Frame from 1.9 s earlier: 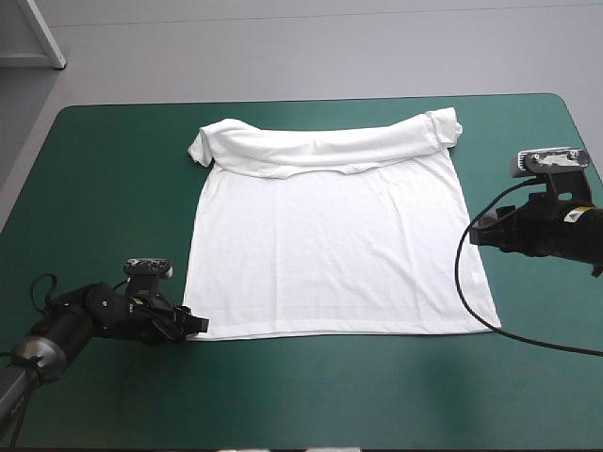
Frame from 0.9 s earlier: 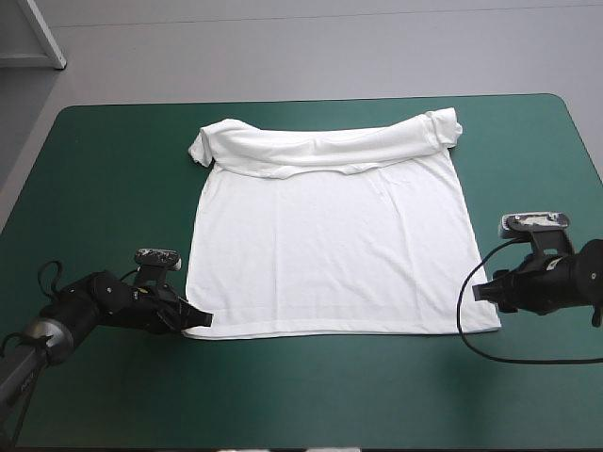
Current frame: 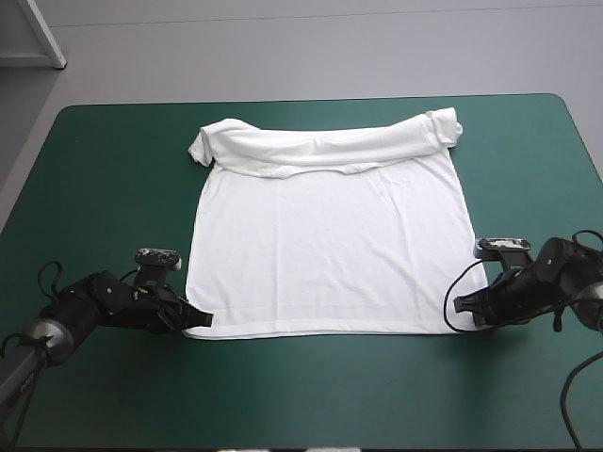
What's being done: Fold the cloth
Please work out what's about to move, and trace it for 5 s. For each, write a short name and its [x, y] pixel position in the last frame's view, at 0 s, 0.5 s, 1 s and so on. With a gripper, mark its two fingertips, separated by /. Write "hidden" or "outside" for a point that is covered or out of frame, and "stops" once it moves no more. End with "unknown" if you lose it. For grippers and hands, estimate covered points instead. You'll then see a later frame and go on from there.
white T-shirt: [335, 232] [333, 230] [332, 171] [329, 130] [294, 232] [326, 190] [331, 56] [319, 100] [317, 170] [318, 227] [319, 247]
left gripper: [191, 326]/[189, 330] [198, 307]/[196, 312] [107, 149]/[105, 154] outside outside outside outside [175, 116]/[173, 121] [163, 211]/[161, 216] [149, 320]/[147, 325] [146, 357]/[144, 362]
right gripper: [475, 312]/[479, 325] [466, 289]/[468, 293] outside outside outside outside outside [446, 91]/[447, 97] [456, 202]/[457, 208] [469, 330]/[470, 335] [478, 369]/[479, 375]

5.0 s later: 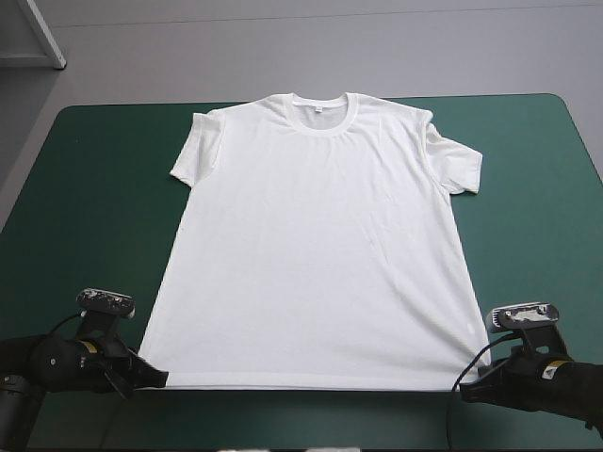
white T-shirt: [319, 247] [320, 254] [320, 254] [320, 254] [320, 254] [320, 254] [320, 254] [320, 254] [320, 254] [323, 242] [317, 212]
left gripper: [146, 357]/[144, 362] [156, 349]/[142, 383] [169, 296]/[159, 327] [182, 243]/[175, 270] [193, 203]/[189, 224] [194, 210]/[192, 219] [195, 213]/[193, 218] [195, 213]/[193, 218] [195, 213]/[193, 218] [185, 172]/[183, 177] [124, 111]/[122, 116]
right gripper: [478, 369]/[479, 375] [472, 359]/[486, 391] [471, 327]/[483, 360] [470, 295]/[480, 327] [469, 268]/[477, 300] [467, 262]/[475, 294] [456, 245]/[463, 273] [439, 221]/[445, 244] [433, 218]/[437, 229] [436, 168]/[439, 173] [497, 125]/[499, 131]

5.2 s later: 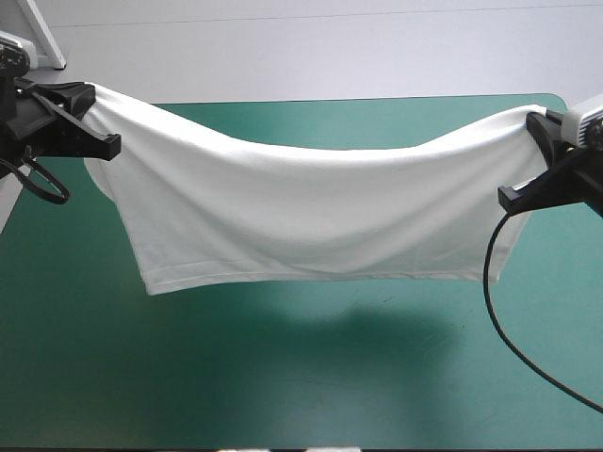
white T-shirt: [313, 200] [316, 194] [306, 109] [305, 142] [311, 180] [313, 219] [315, 257] [316, 274] stops
left gripper: [94, 90]/[92, 96] [130, 75]/[128, 81] [156, 46]/[154, 51] [179, 129]/[177, 133] [178, 207]/[176, 212] [172, 259]/[170, 264] [166, 312]/[164, 316] [161, 314]/[158, 323] [158, 280]/[153, 296] [156, 247]/[148, 270] [162, 246]/[155, 269]
right gripper: [529, 117]/[529, 123] [483, 88]/[485, 93] [450, 42]/[452, 48] [441, 131]/[443, 136] [447, 221]/[449, 225] [456, 266]/[458, 271] [464, 312]/[466, 317] [468, 309]/[471, 321] [469, 274]/[475, 295] [470, 238]/[478, 269] [470, 236]/[479, 268]

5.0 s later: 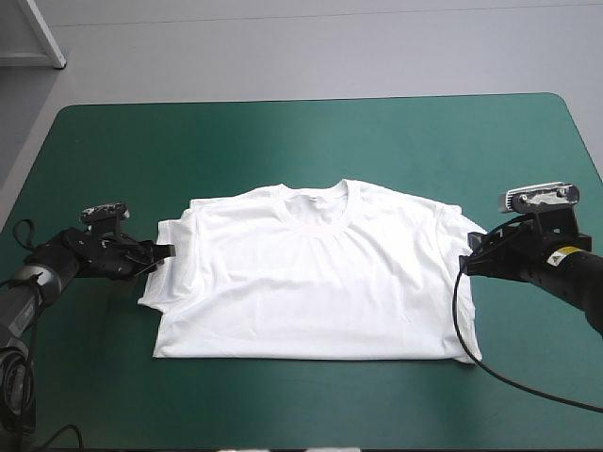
left gripper: [162, 246]/[154, 269] [169, 252]/[166, 267] [168, 254]/[165, 264] [166, 255]/[164, 261] [201, 256]/[199, 261] [237, 260]/[229, 277] [256, 250]/[235, 272] [229, 227]/[210, 250] [221, 229]/[203, 251] [216, 230]/[198, 252] [211, 229]/[193, 253]
right gripper: [470, 236]/[479, 268] [468, 236]/[477, 267] [469, 236]/[477, 266] [470, 236]/[477, 266] [470, 236]/[477, 266] [469, 236]/[476, 266] [480, 241]/[486, 268] [478, 231]/[483, 261] [473, 232]/[476, 242] [463, 225]/[465, 231] [451, 216]/[453, 222]

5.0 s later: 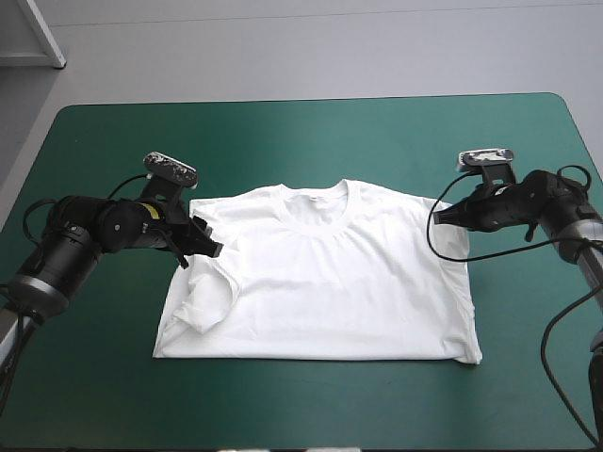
white T-shirt: [321, 277] [321, 277] [323, 277] [323, 277] [323, 277] [323, 277] [323, 276] [323, 276] [322, 284] [315, 310] [320, 288]
left gripper: [211, 229]/[193, 252] [184, 240]/[168, 270] [170, 314]/[157, 349] [174, 323]/[162, 352] [178, 332]/[168, 355] [180, 337]/[172, 354] [180, 340]/[174, 352] [180, 343]/[176, 349] [169, 345]/[166, 350] [138, 361]/[136, 365] [148, 295]/[145, 300]
right gripper: [451, 216]/[453, 221] [406, 228]/[420, 256] [431, 245]/[451, 275] [435, 264]/[454, 293] [440, 283]/[457, 311] [446, 302]/[459, 325] [453, 321]/[462, 337] [460, 340]/[465, 348] [469, 351]/[471, 357] [478, 381]/[480, 387] [479, 326]/[481, 332]

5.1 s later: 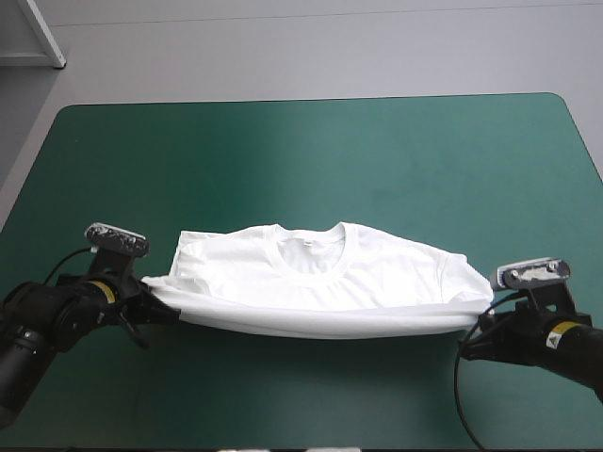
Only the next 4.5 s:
white T-shirt: [320, 284] [322, 278] [325, 271] [325, 270] [325, 270] [325, 270] [323, 270] [320, 270] [317, 269] [315, 269]
left gripper: [150, 285]/[147, 290] [168, 247]/[165, 253] [187, 209]/[183, 216] [176, 185]/[170, 213] [269, 234]/[256, 260] [299, 269]/[291, 284] [309, 286]/[304, 294] stops
right gripper: [479, 317]/[481, 323] [469, 280]/[471, 287] [460, 242]/[462, 252] [486, 222]/[491, 247] [495, 240]/[501, 268] [478, 258]/[485, 290] [461, 270]/[468, 300] [449, 273]/[454, 294] [437, 275]/[441, 288] [431, 277]/[433, 284]

